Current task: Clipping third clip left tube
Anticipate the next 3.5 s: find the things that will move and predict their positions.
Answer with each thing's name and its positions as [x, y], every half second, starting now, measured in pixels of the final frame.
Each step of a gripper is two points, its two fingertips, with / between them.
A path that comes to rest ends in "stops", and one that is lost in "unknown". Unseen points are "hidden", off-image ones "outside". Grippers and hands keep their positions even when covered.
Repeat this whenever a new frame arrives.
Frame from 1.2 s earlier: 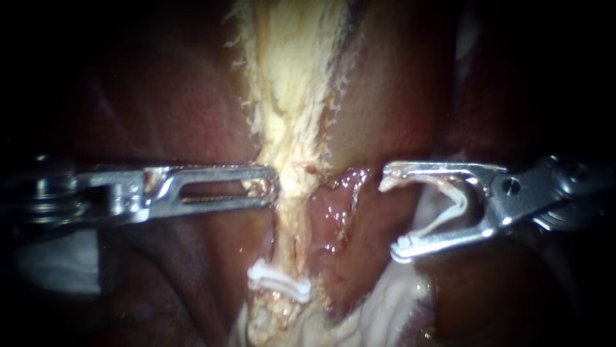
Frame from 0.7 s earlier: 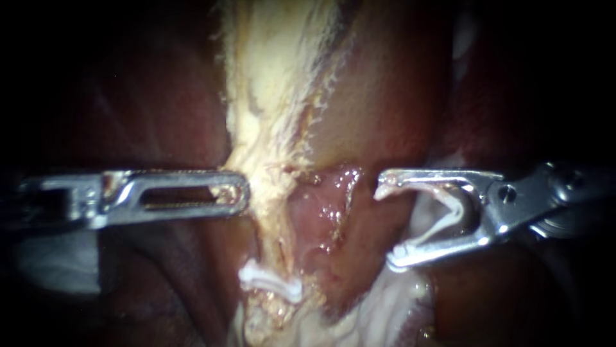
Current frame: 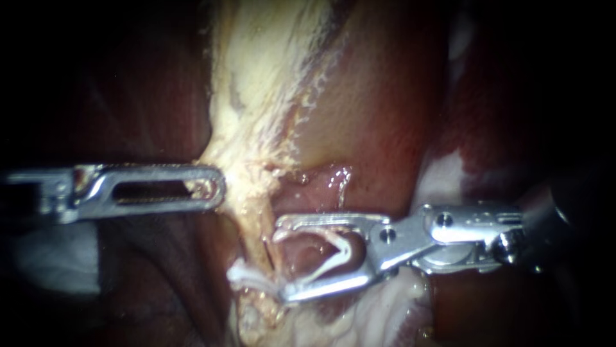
white V-shaped surgical clip: [316, 254] [289, 257] [276, 259] [262, 278] [245, 286] [232, 276] [231, 265] [244, 239]
pale duct tube: [252, 238] [248, 239] [242, 242] [237, 245] [236, 246] [239, 243] [241, 240] [248, 238]
right gripper: [275, 229]/[282, 299] [253, 234]/[257, 296] [245, 235]/[241, 297] [236, 251]/[232, 319] [208, 264]/[218, 329] [190, 255]/[204, 318] [187, 243]/[201, 305] [203, 234]/[206, 256]

